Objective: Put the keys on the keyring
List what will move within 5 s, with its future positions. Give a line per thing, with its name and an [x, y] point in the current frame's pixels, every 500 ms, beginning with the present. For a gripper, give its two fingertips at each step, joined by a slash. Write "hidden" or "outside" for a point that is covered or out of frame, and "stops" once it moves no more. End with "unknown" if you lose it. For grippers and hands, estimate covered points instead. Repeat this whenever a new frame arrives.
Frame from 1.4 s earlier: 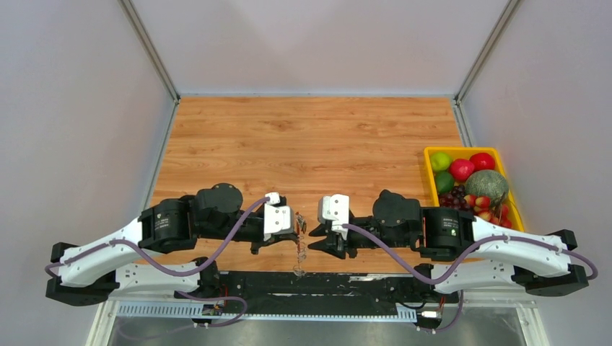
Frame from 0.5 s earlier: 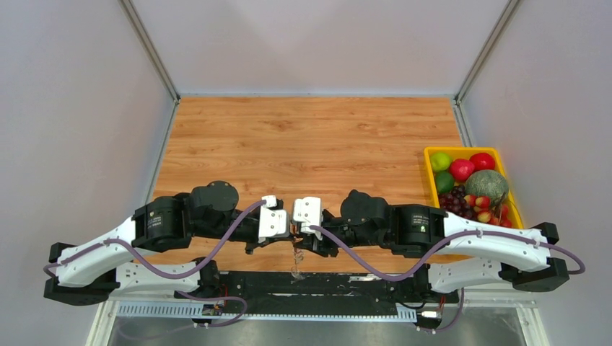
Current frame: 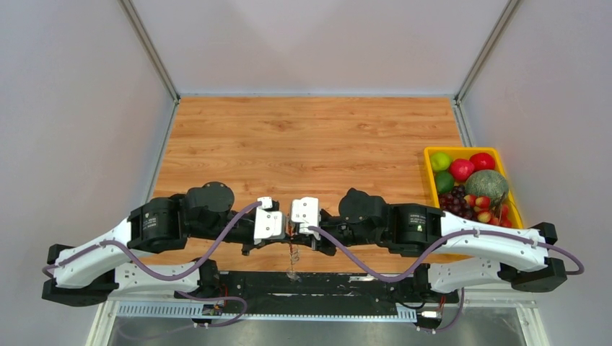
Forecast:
metal keyring with red handle and keys: [292, 248] [295, 243] [299, 238] [303, 233] [304, 232] [304, 231] [300, 228] [300, 227] [299, 227] [303, 226] [305, 227]
robot's left gripper: [290, 240]/[290, 240] [283, 225]/[284, 236] [293, 225]/[293, 233] [302, 223]/[303, 229] [304, 220]/[305, 229] [305, 224]/[306, 234] [294, 226]/[294, 238] [286, 217]/[287, 231] [286, 205]/[288, 226] [301, 212]/[302, 225] [300, 217]/[300, 221]
robot's right gripper: [292, 240]/[292, 240] [295, 235]/[295, 235] [295, 230]/[295, 230] [304, 228]/[304, 228] [305, 226]/[305, 226] [302, 218]/[302, 218] stops

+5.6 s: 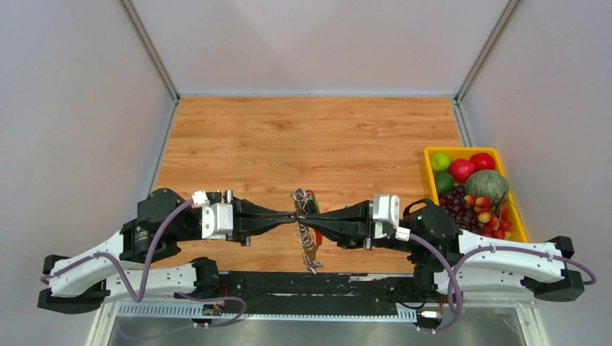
metal keyring with red handle and keys: [308, 227] [306, 227] [299, 232] [301, 236] [304, 239] [305, 244] [306, 247] [306, 249] [302, 249] [299, 240] [300, 236]
robot's left gripper: [298, 218]/[298, 218] [296, 216]/[296, 216] [296, 219]/[296, 219] [301, 225]/[301, 225] [302, 228]/[302, 228] [302, 233]/[302, 233] [302, 235]/[302, 235] [302, 241]/[302, 241] [298, 240]/[298, 240] [292, 231]/[292, 231] [291, 224]/[291, 224]
robot's right gripper: [298, 218]/[298, 218] [298, 219]/[299, 216] [309, 221]/[311, 212] [303, 222]/[305, 212] [309, 235]/[309, 225] [305, 237]/[305, 226] [304, 236]/[304, 223] [305, 242]/[304, 233] [304, 241]/[304, 241] [301, 232]/[301, 232] [300, 225]/[300, 225]

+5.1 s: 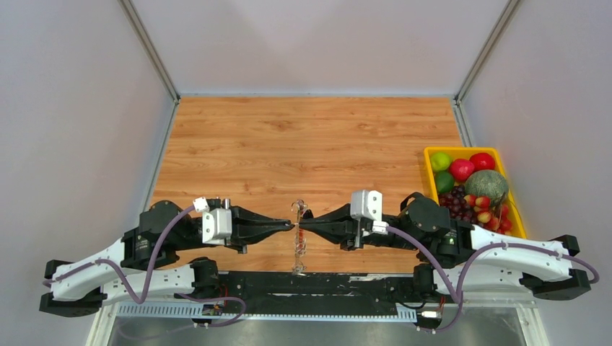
metal keyring with red handle and keys: [300, 235] [301, 233] [301, 235] [297, 238] [299, 240] [299, 238] [297, 236] [297, 235] [285, 239] [288, 237] [297, 241]
robot's right gripper: [300, 224]/[300, 224] [298, 221]/[298, 221] [305, 221]/[305, 221] [309, 221]/[310, 215] [300, 235]/[301, 226] [303, 237]/[303, 223] [297, 238]/[298, 226] [294, 229]/[294, 229] [302, 214]/[302, 214] [292, 219]/[295, 206] [297, 237]/[298, 220]

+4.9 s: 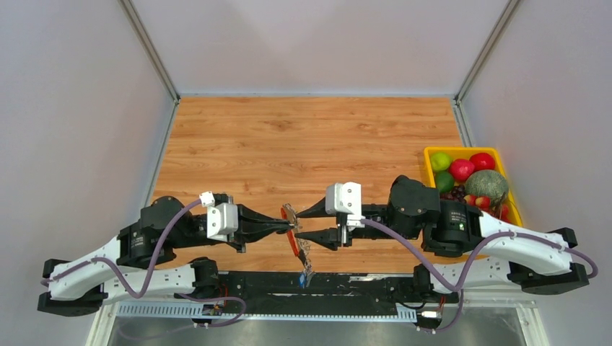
metal keyring with red handle and keys: [297, 241] [296, 243] [293, 245] [290, 248] [286, 250] [286, 250] [291, 246] [297, 241] [293, 239] [290, 241] [285, 240]
robot's left gripper: [290, 224]/[290, 224] [293, 230]/[293, 230] [292, 231]/[292, 231] [290, 231]/[290, 231] [287, 232]/[287, 232] [275, 229]/[275, 229] [281, 229]/[281, 229] [291, 227]/[291, 227] [291, 227]/[291, 227] [287, 227]/[287, 227] [284, 227]/[284, 227]
robot's right gripper: [295, 233]/[296, 215] [303, 240]/[302, 223] [301, 240]/[301, 227] [296, 241]/[295, 228] [292, 234]/[292, 234] [296, 219]/[296, 219] [293, 216]/[293, 211] [300, 236]/[301, 220] [296, 238]/[296, 222] [292, 234]/[293, 222] [291, 227]/[291, 227]

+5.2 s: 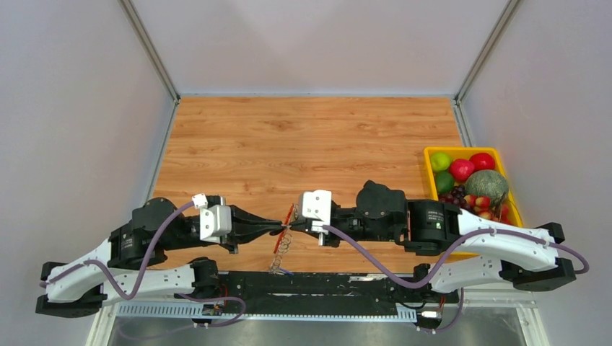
metal keyring with red handle and keys: [284, 239] [283, 230] [287, 229] [289, 231] [290, 232] [298, 239] [299, 247] [301, 253] [299, 253] [294, 243] [292, 234]
robot's left gripper: [282, 225]/[282, 225] [280, 217]/[282, 229] [286, 212]/[288, 229] [292, 217]/[292, 220] [293, 217]/[293, 217] [298, 222]/[298, 222] [303, 232]/[303, 232] [303, 235]/[303, 235] [301, 237]/[301, 237] [296, 236]/[296, 236] [292, 226]/[292, 233]
robot's right gripper: [291, 225]/[291, 225] [292, 217]/[292, 217] [292, 217]/[292, 217] [292, 217]/[292, 217] [295, 216]/[295, 216] [300, 227]/[301, 219] [308, 232]/[308, 221] [305, 236]/[305, 229] [303, 235]/[303, 232] [298, 232]/[298, 232] [295, 223]/[295, 223]

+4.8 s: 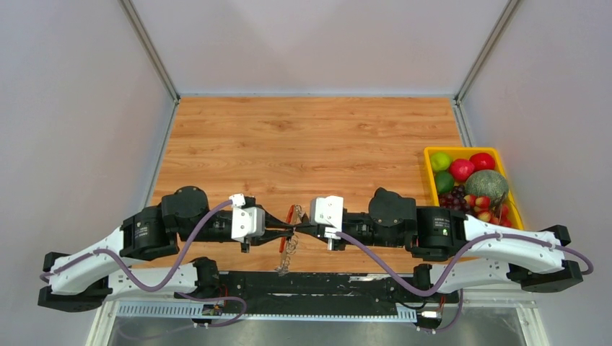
metal keyring with red handle and keys: [290, 237] [295, 229] [297, 232] [298, 235] [297, 230] [295, 225] [295, 224] [297, 227] [301, 226] [300, 232] [297, 217]
robot's left gripper: [293, 230]/[293, 233] [290, 220]/[290, 233] [290, 218]/[290, 225] [290, 215]/[291, 219] [288, 214]/[288, 219] [285, 212]/[286, 219] [288, 213]/[289, 219] [291, 216]/[291, 216] [295, 217]/[295, 217] [302, 223]/[302, 223] [296, 207]/[296, 207]
robot's right gripper: [296, 226]/[296, 226] [295, 221]/[295, 221] [299, 217]/[299, 217] [297, 222]/[297, 222] [299, 217]/[299, 217] [299, 214]/[299, 214] [299, 214]/[299, 214] [298, 215]/[298, 215] [296, 211]/[296, 211] [301, 198]/[301, 198] [310, 186]/[314, 182]

